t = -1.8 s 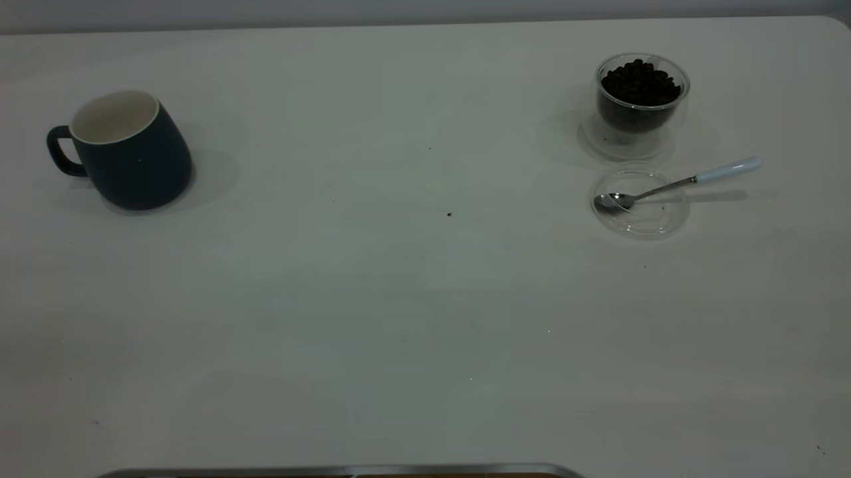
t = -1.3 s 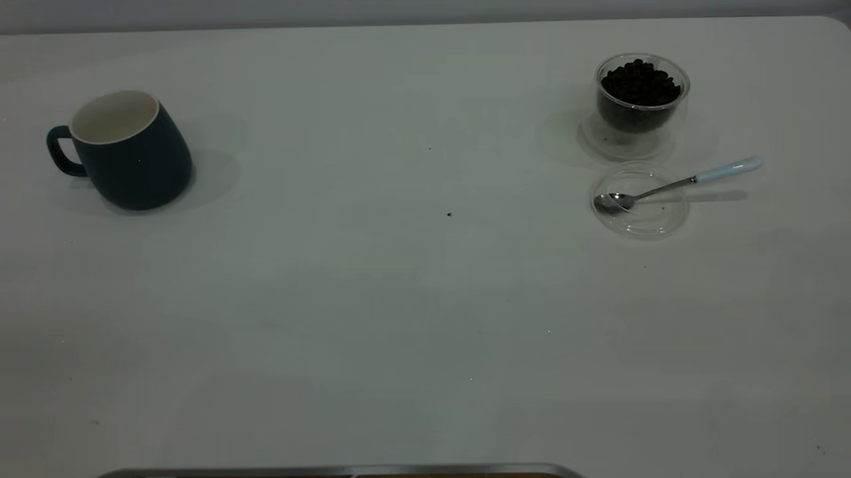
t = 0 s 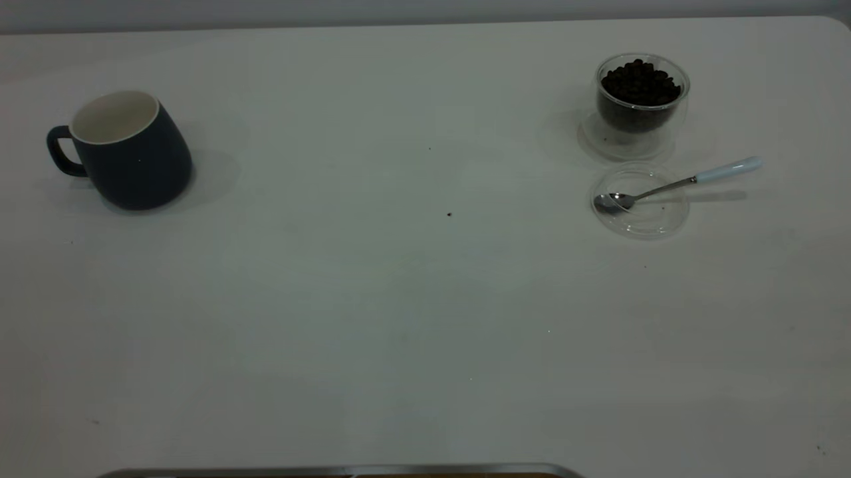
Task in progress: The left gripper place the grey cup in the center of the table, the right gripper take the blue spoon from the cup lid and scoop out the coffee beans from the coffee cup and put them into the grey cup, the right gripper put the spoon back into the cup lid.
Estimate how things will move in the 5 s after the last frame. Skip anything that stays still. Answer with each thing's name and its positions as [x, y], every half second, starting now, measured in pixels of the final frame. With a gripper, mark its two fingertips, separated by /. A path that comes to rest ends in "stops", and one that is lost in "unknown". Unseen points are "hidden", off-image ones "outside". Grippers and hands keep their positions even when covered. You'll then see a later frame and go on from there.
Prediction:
dark grey mug: [128, 149] [128, 149] [128, 149] [128, 149] [133, 148] [180, 145] [271, 139] [359, 134] stops
robot's left gripper: outside outside outside outside [56, 114]/[53, 162] [112, 107]/[111, 155] [264, 98]/[270, 147] [270, 3]/[293, 55] outside outside outside

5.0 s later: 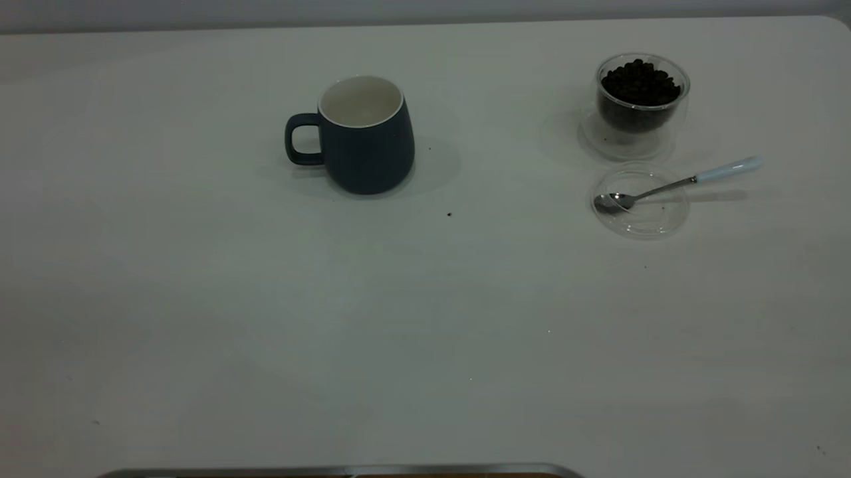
robot's right gripper: outside outside outside outside outside outside [837, 5]/outside [790, 47]/[844, 69] [750, 110]/[800, 133] outside outside

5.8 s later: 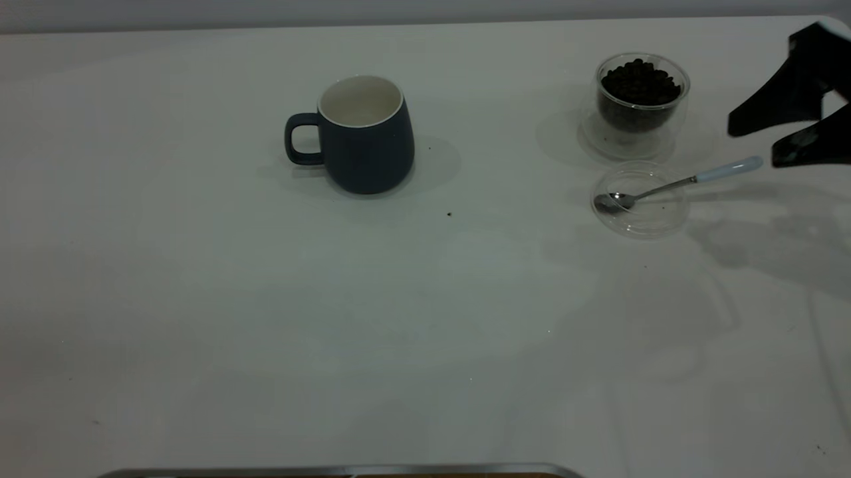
blue-handled spoon: [677, 185] [677, 185] [677, 185] [676, 185] [676, 185] [667, 180] [663, 149] [671, 85] [689, 47] [710, 55] [702, 78]
clear plastic lid: [640, 200] [640, 200] [640, 200] [640, 200] [640, 200] [626, 199] [592, 181] [584, 177] stops
robot's right gripper: [730, 127]/[771, 157] [713, 165]/[752, 185] [724, 168]/[763, 178] [729, 164]/[767, 167] [713, 167]/[746, 170] [708, 168]/[729, 171] [712, 151]/[717, 152] [746, 93]/[750, 95] [750, 20]/[757, 24] [766, 49]/[773, 51] [743, 71]/[750, 75]

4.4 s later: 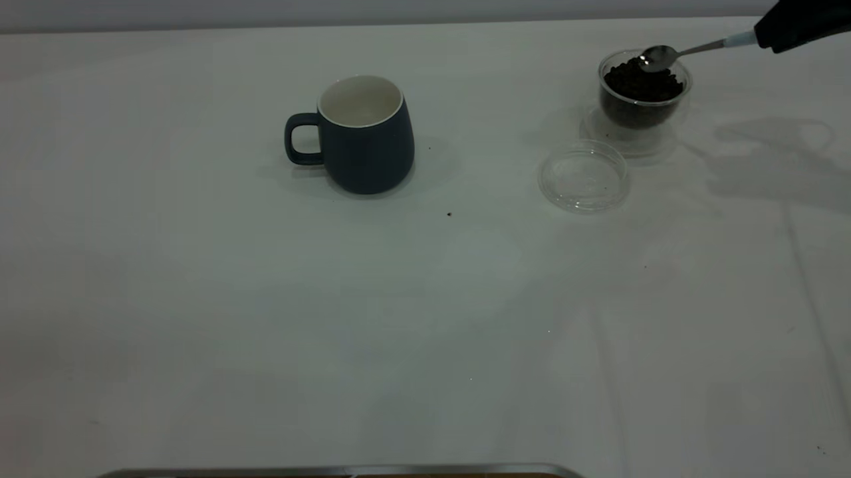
blue-handled spoon: [711, 46] [705, 77] [694, 77] [706, 61] [706, 58] [712, 65] [705, 66] [696, 78] [685, 84] [687, 70] [691, 66]
robot's right gripper: [764, 38]/[771, 40] [752, 72]/[759, 75] [743, 74]/[748, 79] [756, 59]/[760, 66] [759, 56]/[764, 63] [760, 72]/[765, 79] [749, 64]/[753, 73] [743, 73]/[747, 82] [723, 84]/[726, 94] [727, 72]/[729, 82] [731, 72]/[733, 82]

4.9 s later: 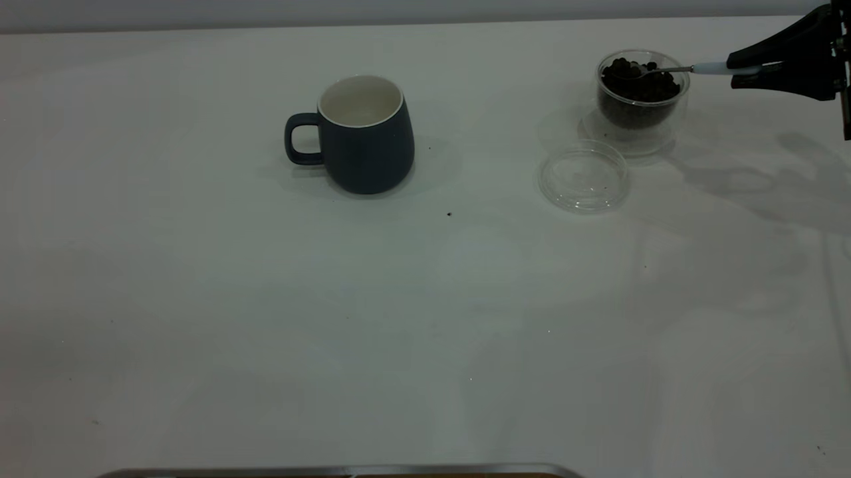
blue-handled spoon: [690, 69] [693, 57] [683, 47] [604, 47] [509, 62] [444, 76] [441, 69] [433, 34] [582, 55] [644, 125] [655, 171]
robot's right gripper: [731, 71]/[733, 82] [740, 65]/[742, 75] [732, 56]/[734, 67] [645, 50]/[647, 61] [540, 65]/[543, 75] [474, 74]/[479, 84] [474, 83]/[479, 87] [473, 82]/[478, 83] [626, 63]/[630, 72] [720, 156]/[724, 166] [691, 184]/[695, 194]

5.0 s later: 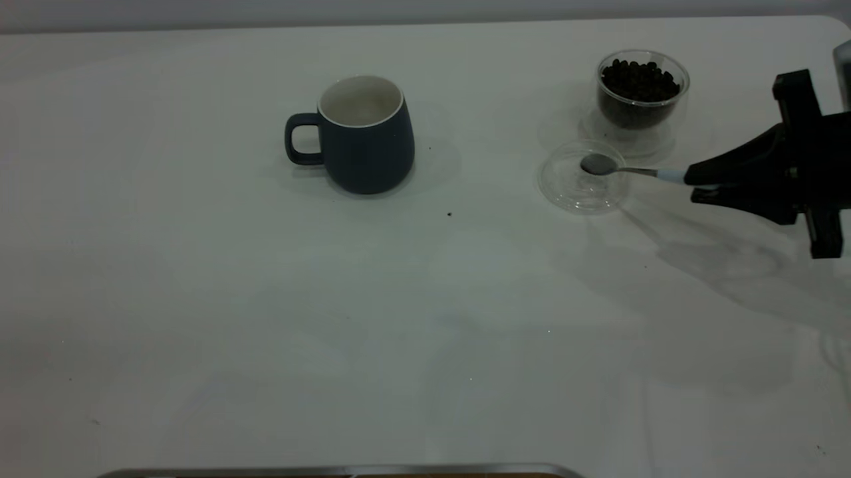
blue-handled spoon: [653, 173] [636, 171] [626, 169] [616, 166] [606, 166] [601, 181] stops
robot's right gripper: [689, 185]/[692, 195] [669, 183]/[672, 192] [653, 183]/[656, 192] [644, 153]/[651, 182] [639, 139]/[646, 186] [640, 173]/[654, 218] [655, 172]/[675, 213] outside outside outside outside

